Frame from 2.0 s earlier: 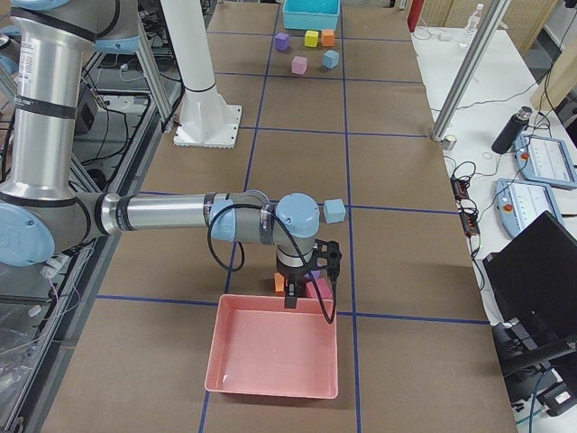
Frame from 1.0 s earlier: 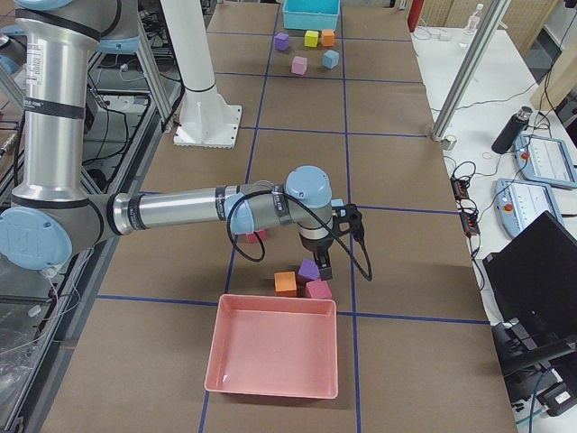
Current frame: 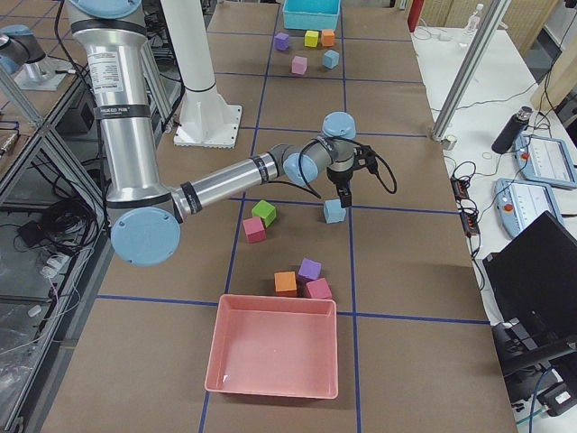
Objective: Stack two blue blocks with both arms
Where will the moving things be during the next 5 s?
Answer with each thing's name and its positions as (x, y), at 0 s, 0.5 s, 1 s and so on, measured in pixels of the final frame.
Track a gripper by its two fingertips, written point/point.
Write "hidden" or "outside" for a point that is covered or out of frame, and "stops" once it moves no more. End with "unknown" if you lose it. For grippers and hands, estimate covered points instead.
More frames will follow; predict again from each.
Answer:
light blue block: (334, 211) (334, 211) (335, 211) (335, 213) (336, 206) (336, 178) (328, 147) (314, 127) (308, 124) stops
robot's right gripper: (336, 185)/(344, 206) (333, 188)/(338, 208) (332, 195)/(337, 214) (330, 208)/(335, 225) (331, 210)/(335, 222) (333, 179)/(337, 190) (325, 135)/(324, 145) (311, 123)/(309, 130) (307, 123)/(305, 131) (309, 123)/(306, 134) (310, 117)/(308, 129)

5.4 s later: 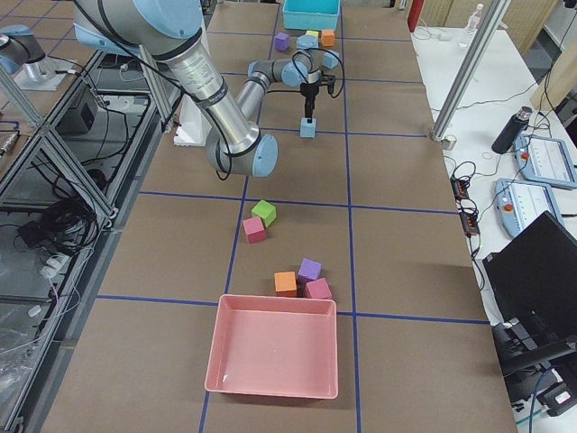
robot's left gripper: outside outside outside outside (339, 11)/(331, 16) (333, 32)/(326, 38) (338, 53)/(332, 59) (337, 55)/(331, 62) (333, 54)/(327, 61) (331, 59)/(324, 66) (329, 64)/(324, 69)
robot's right gripper: (312, 110)/(310, 123) (335, 103)/(335, 117) (369, 127)/(374, 145) (371, 193)/(383, 215) (334, 263)/(348, 292) (316, 280)/(328, 311) stops

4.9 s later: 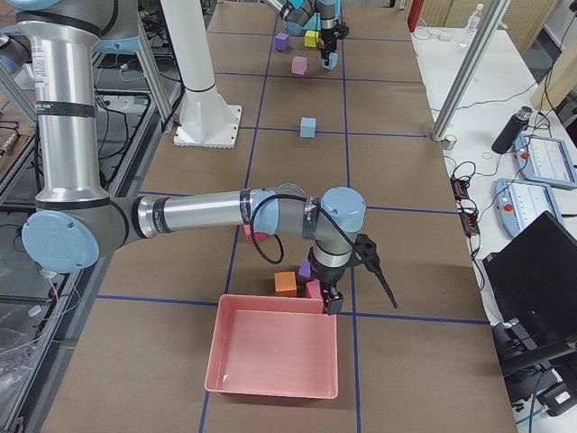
light blue block: (330, 60) (333, 65) (335, 72) (325, 89) (315, 100) (309, 107) (307, 113) stops
robot's left gripper: (330, 63)/(324, 69) (330, 64)/(325, 69) (335, 73)/(333, 79) (323, 91)/(322, 98) (313, 103)/(312, 111) (306, 110)/(305, 118) (306, 113)/(305, 121) (307, 116)/(306, 124) (307, 115)/(306, 123) (307, 114)/(306, 124) (309, 111)/(307, 123)
robot's right gripper: (315, 280)/(326, 311) (314, 280)/(326, 311) (311, 283)/(322, 315) (310, 286)/(317, 318) (312, 293)/(318, 326) stops

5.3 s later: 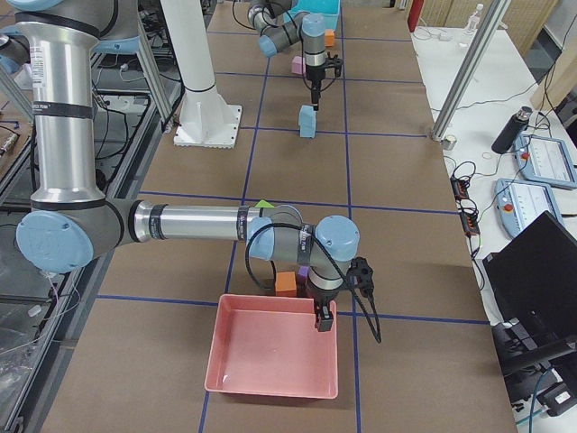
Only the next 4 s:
robot's left gripper: (316, 101)/(314, 113) (334, 64)/(330, 73) (344, 25)/(337, 33) (329, 5)/(325, 14) outside/(320, 3) outside outside/(312, 0) stops

